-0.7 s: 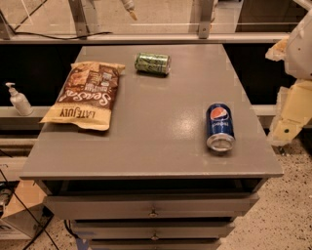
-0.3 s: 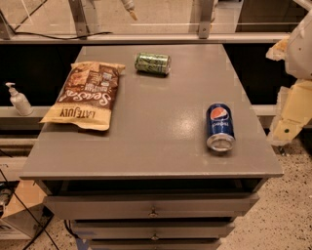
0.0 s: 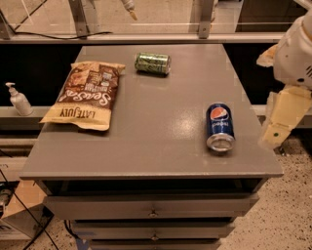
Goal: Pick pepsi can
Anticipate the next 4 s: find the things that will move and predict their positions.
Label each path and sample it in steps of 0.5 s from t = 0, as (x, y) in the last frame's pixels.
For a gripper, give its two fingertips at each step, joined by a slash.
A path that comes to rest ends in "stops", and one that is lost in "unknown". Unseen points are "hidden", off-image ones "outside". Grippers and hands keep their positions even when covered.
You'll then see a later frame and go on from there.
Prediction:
blue pepsi can: (220, 127) (220, 127) (220, 127) (220, 127) (220, 125) (220, 122) (219, 120) (217, 113) (212, 93)
robot gripper: (266, 145)/(258, 62) (246, 149)/(241, 73) (232, 151)/(227, 80) (221, 153)/(216, 86) (220, 151)/(215, 90) (224, 148)/(219, 94) (228, 145)/(224, 98) (226, 136)/(222, 89) (222, 118)/(217, 68)

